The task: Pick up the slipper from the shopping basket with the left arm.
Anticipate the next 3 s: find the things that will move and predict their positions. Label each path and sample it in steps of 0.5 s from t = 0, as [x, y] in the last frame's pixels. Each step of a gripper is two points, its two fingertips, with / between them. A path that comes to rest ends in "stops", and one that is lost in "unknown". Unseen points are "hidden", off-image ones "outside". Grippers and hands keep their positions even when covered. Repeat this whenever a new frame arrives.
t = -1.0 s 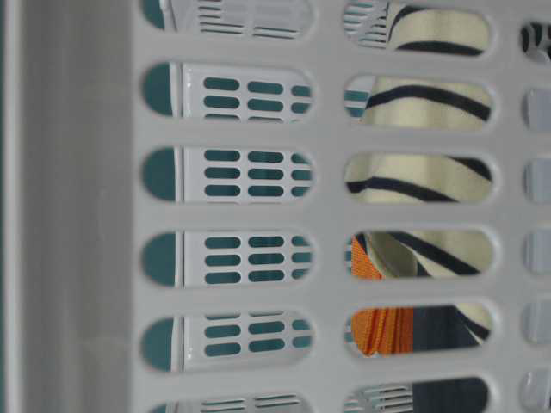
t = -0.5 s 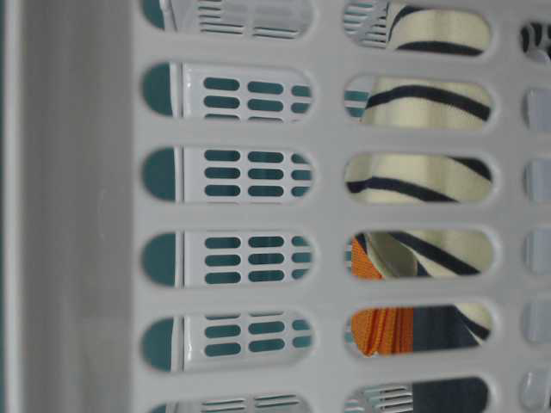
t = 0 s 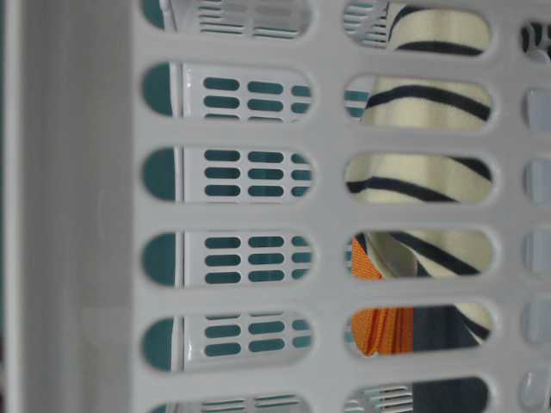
cream and navy striped slipper: [435, 198] [435, 198] [446, 200] [453, 199] [280, 189] [1, 142] [1, 114]
black robot gripper: outside [248, 189]/[253, 213] [439, 174]/[424, 208] [464, 174]/[455, 198] [269, 189]/[265, 212] outside outside

